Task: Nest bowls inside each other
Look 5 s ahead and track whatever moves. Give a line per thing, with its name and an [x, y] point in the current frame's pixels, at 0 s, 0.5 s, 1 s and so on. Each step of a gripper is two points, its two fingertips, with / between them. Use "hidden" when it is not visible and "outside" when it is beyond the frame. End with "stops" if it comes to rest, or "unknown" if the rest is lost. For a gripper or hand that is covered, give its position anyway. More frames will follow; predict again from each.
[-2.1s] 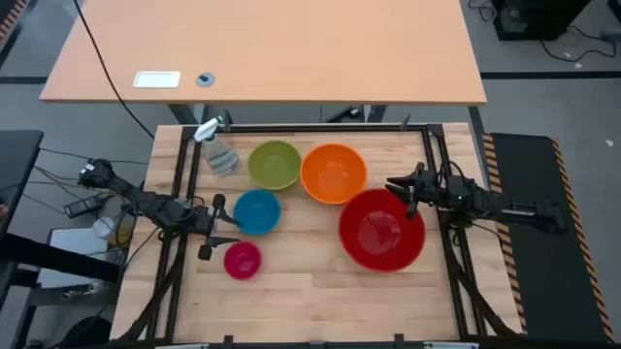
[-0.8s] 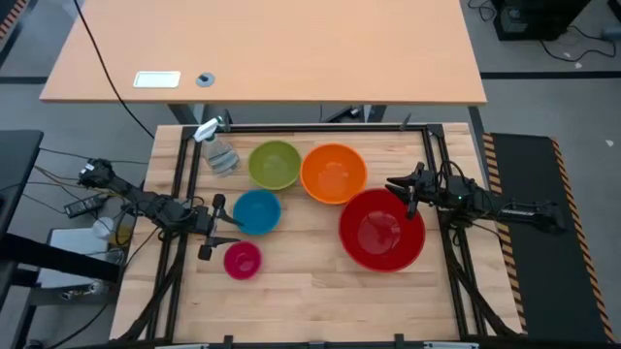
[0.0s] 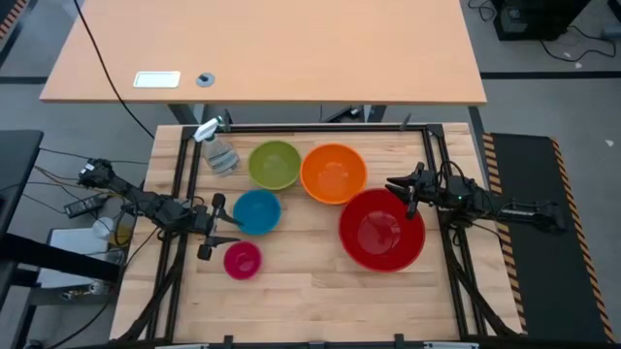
orange bowl: [333, 174] [333, 174] [333, 174] [333, 174] [335, 175] [338, 177] [338, 164] [372, 214] [387, 239] stops
robot's left gripper: [244, 226]/[240, 240] [239, 213]/[236, 228] [235, 178]/[237, 189] [238, 165]/[243, 175] [249, 165]/[255, 176] stops
robot's right gripper: [386, 185]/[388, 179] [389, 177]/[391, 172] [396, 149]/[399, 146] [365, 149]/[368, 146] [353, 155]/[359, 146] [355, 161]/[357, 158] [352, 140]/[352, 140] [366, 191]/[366, 189] [383, 211]/[383, 209] [381, 213]/[382, 208] [355, 191]/[358, 180]

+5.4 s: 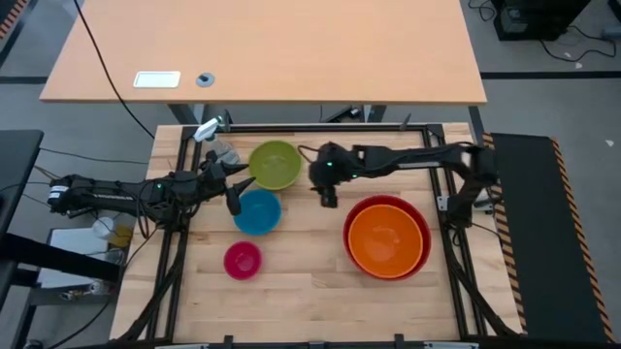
green bowl: [275, 165] [275, 165] [276, 168] [284, 172] [310, 148] [319, 169] [328, 177] [338, 182] stops
robot's right gripper: [310, 189]/[310, 178] [296, 160]/[301, 151] [294, 152]/[296, 149] [296, 150]/[297, 149] [309, 141]/[309, 141] [318, 156]/[318, 156] [333, 183]/[335, 178] [330, 190]/[331, 185] [340, 163]/[342, 156] [345, 168]/[350, 156] [347, 167]/[349, 163]

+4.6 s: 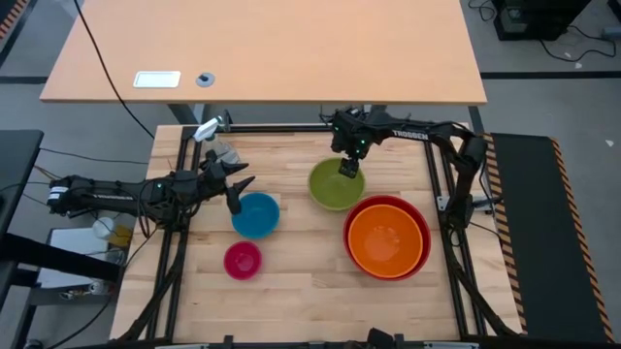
green bowl: [337, 184] [337, 183] [334, 177] [367, 214] [382, 239] stops
blue bowl: [255, 215] [255, 215] [255, 215] [255, 215] [255, 215] [255, 215] [255, 215] [256, 215] [256, 214] [263, 207] [317, 203]
robot's left gripper: [249, 165]/[255, 176] [249, 165]/[255, 176] [249, 165]/[255, 176] [249, 166]/[255, 177] [249, 166]/[255, 177] [249, 166]/[255, 177] [261, 189]/[264, 200] [271, 226]/[273, 237] [268, 221]/[272, 233] [267, 227]/[267, 227] [315, 224]/[315, 224]
robot's right gripper: [346, 169]/[350, 159] [347, 165]/[347, 164] [342, 159]/[342, 158] [375, 193]/[376, 192] [387, 215]/[387, 214] [384, 219]/[387, 214] [373, 195]/[377, 185] [355, 171]/[359, 161] [349, 177]/[353, 166] [349, 180]/[352, 169] [372, 167]/[376, 156]

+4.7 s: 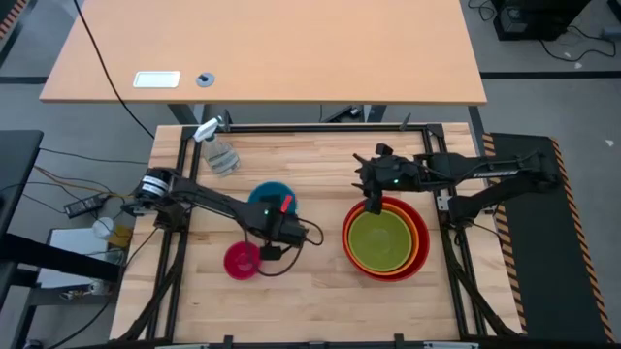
blue bowl: [272, 204] [346, 203] [376, 224] [384, 239] [379, 243] stops
small pink bowl: [243, 260] [243, 260] [243, 260] [243, 260] [243, 260] [243, 260] [243, 260] [256, 249] [273, 235] [303, 234] [336, 236]
robot's left gripper: [275, 225]/[275, 226] [335, 222]/[335, 222] [359, 240]/[359, 240] [367, 253]/[366, 254] [372, 247]/[364, 255] [356, 246]/[347, 256] [289, 251]/[285, 260] [247, 234]/[244, 243] [264, 228]/[264, 228] [339, 188]/[339, 188] [377, 215]/[377, 215]
robot's right gripper: [353, 184]/[356, 172] [384, 155]/[389, 145] [391, 149]/[396, 139] [389, 152]/[393, 141] [388, 149]/[393, 139] [386, 151]/[391, 140] [366, 170]/[369, 160] [349, 176]/[352, 166] [354, 187]/[356, 176] [372, 176]/[377, 167] [388, 157]/[395, 148]

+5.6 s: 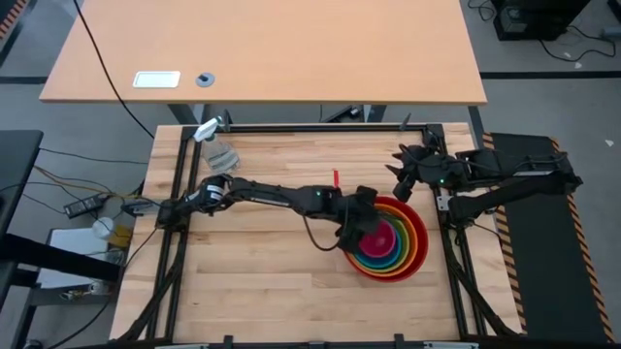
robot's left gripper: [376, 218]/[372, 232] [345, 211]/[343, 222] [285, 191]/[286, 200] [254, 188]/[256, 197] [247, 195]/[248, 204] [242, 205]/[242, 213] [240, 193]/[241, 201] stops
robot's right gripper: [386, 166]/[392, 156] [392, 173]/[398, 164] [398, 184]/[400, 175] [400, 185]/[402, 177] [395, 181]/[397, 173] stops

